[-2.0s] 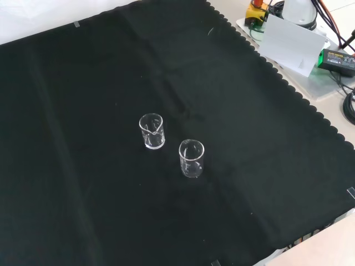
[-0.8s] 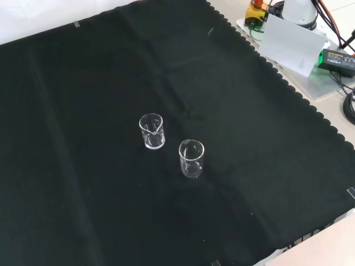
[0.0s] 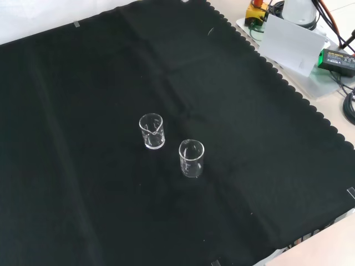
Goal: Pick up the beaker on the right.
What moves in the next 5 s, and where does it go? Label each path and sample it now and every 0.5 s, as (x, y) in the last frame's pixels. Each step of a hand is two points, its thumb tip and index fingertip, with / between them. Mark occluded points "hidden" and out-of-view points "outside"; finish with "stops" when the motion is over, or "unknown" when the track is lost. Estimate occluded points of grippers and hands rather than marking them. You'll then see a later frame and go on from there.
white five-fingered robot hand: outside (167, 29)/(135, 26) (161, 52)/(126, 47) (162, 72)/(126, 70) (163, 89)/(126, 91) (169, 101)/(131, 107) (173, 106)/(134, 114) (173, 111)/(134, 119) (171, 115)/(133, 124) (171, 119)/(132, 128) (170, 122)/(133, 132)

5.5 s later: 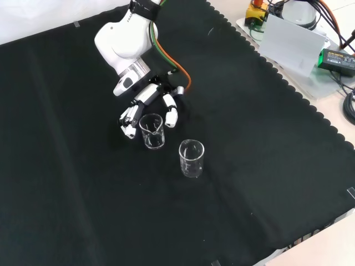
clear glass beaker: (153, 131) (153, 131) (154, 132) (154, 132) (154, 132) (155, 132) (154, 133) (153, 127) (155, 120) (159, 116) (164, 111)
white five-fingered robot hand: (170, 126)/(133, 136) (170, 127)/(134, 137) (170, 127)/(134, 137) (169, 127)/(133, 137) (170, 131)/(134, 141) (170, 130)/(144, 136) (169, 133)/(144, 137) (168, 125)/(143, 129) (171, 118)/(145, 123) (176, 113)/(149, 120) (181, 109)/(154, 116)

